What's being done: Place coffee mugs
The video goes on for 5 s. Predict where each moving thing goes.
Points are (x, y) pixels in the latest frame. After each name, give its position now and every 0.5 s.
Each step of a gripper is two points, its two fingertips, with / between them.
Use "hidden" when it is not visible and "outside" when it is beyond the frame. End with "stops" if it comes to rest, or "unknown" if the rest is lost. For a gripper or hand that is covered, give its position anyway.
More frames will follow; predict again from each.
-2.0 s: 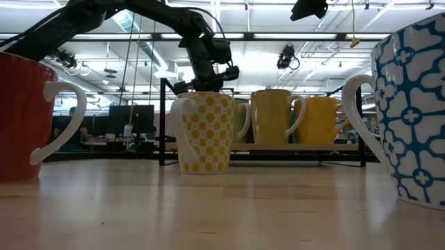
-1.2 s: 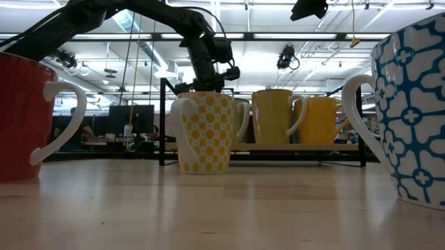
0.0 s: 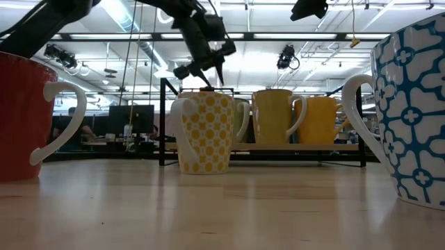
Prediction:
blue patterned white mug: (437, 114) (437, 114) (437, 114) (437, 114) (437, 114) (436, 113) (436, 112) (435, 110) (438, 108) (405, 94) (377, 108)
robot's left gripper: (213, 91)/(223, 85) (219, 56)/(225, 48) (223, 29)/(223, 17) (208, 42)/(205, 27) (210, 52)/(205, 40) (213, 57)/(209, 46) (214, 56)/(211, 46) (214, 56)/(211, 46) (213, 43)/(208, 31) (195, 4)/outside outside
robot's right gripper: (293, 13)/(292, 19) (293, 14)/(292, 19) (307, 5)/(303, 13) outside outside/(348, 4) outside (398, 35)/(376, 52) (424, 84)/(398, 96) (403, 100)/(400, 101) (351, 80)/(348, 81) (337, 96)/(333, 96)

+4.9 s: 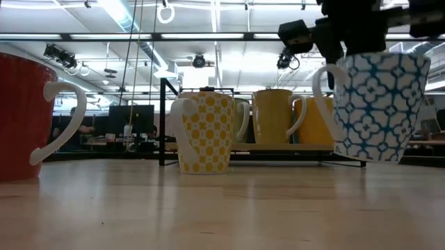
blue patterned white mug: (376, 107) (381, 112) (379, 119) (372, 125) (369, 128) (366, 130) (366, 130) (366, 130) (366, 130) (364, 128) (348, 119)
robot's left gripper: outside outside outside outside outside outside outside outside outside outside (201, 10)/outside
robot's right gripper: (338, 90)/(335, 90) (334, 100)/(331, 99) (350, 97)/(343, 97) (352, 96)/(338, 97) (344, 96)/(324, 95) (334, 66)/(315, 67) (360, 56)/(357, 66) (378, 78)/(384, 83) (371, 103)/(377, 107) (365, 111)/(365, 112) (330, 104)/(329, 104)

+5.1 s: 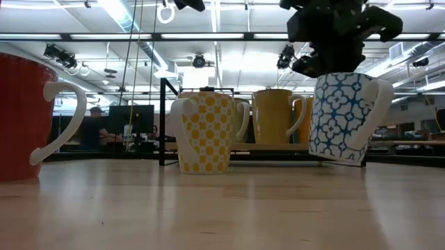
blue patterned white mug: (344, 117) (369, 122) (363, 129) (359, 132) (357, 133) (357, 133) (357, 133) (357, 133) (357, 133) (357, 133) (340, 130)
robot's left gripper: (201, 10)/outside (206, 8)/outside (208, 6)/outside (208, 7)/outside (210, 5)/outside outside (297, 2)/outside (328, 58)/(334, 49) (351, 58)/(359, 48) (340, 100)/(349, 96) (323, 121)/(330, 119)
robot's right gripper: (326, 100)/(326, 101) (341, 104)/(340, 104) (337, 110)/(337, 110) (333, 110)/(326, 110) (327, 103)/(315, 105) (336, 32)/(327, 39) (355, 3)/(348, 11) (356, 2)/(349, 10) (351, 7)/(345, 15) stops

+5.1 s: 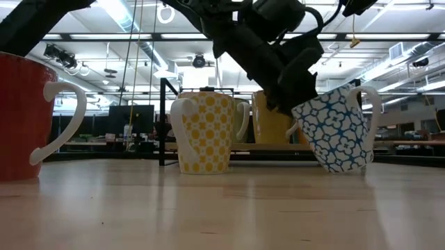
blue patterned white mug: (337, 129) (300, 102) (264, 74) (227, 47) (197, 69) (195, 80) (197, 96) hidden hidden hidden hidden
robot's left gripper: (320, 124)/(327, 122) (320, 121)/(322, 120) (288, 64)/(289, 62) (223, 53)/(224, 52) (191, 74)/(192, 73) (192, 85)/(193, 85) (194, 102)/(195, 101) (195, 110)/(196, 110) stops

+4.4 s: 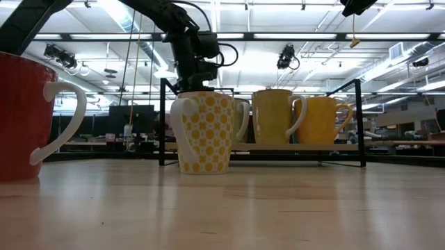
robot's left gripper: (197, 113)/(198, 113) (197, 113)/(198, 113) (197, 113)/(198, 113) (196, 113)/(197, 113) (199, 112)/(200, 112) (200, 118)/(201, 118) (198, 119)/(200, 119) (195, 117)/(198, 119) (199, 104)/(203, 105) (213, 66)/(215, 62) (178, 14)/(178, 4)
robot's right gripper: (352, 8)/(345, 16) (352, 8)/(345, 16) (352, 8)/(345, 16) (352, 8)/(345, 16) (352, 8)/(345, 16) (352, 8)/(345, 16) (352, 8)/(345, 16) (352, 8)/(345, 16) (352, 8)/(345, 16) (352, 8)/(345, 16) (357, 35)/(350, 41)

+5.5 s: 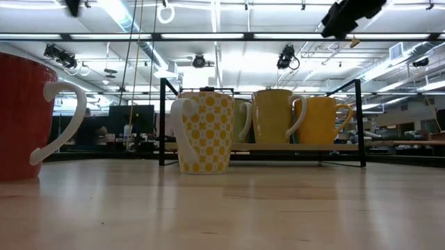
red mug with white handle: (11, 117) (11, 117) (11, 117) (13, 116) (46, 98) (119, 53) (182, 25) (205, 62) (224, 95) (227, 112) (227, 112)
robot's left gripper: (76, 17)/(77, 8) outside outside outside outside (49, 52)/(51, 51) (176, 21)/(178, 18) (209, 56)/(210, 55) (211, 95)/(213, 94) (216, 104)/(217, 103) (216, 104)/(218, 103)
robot's right gripper: (331, 29)/(324, 36) (322, 19)/(315, 26) stops

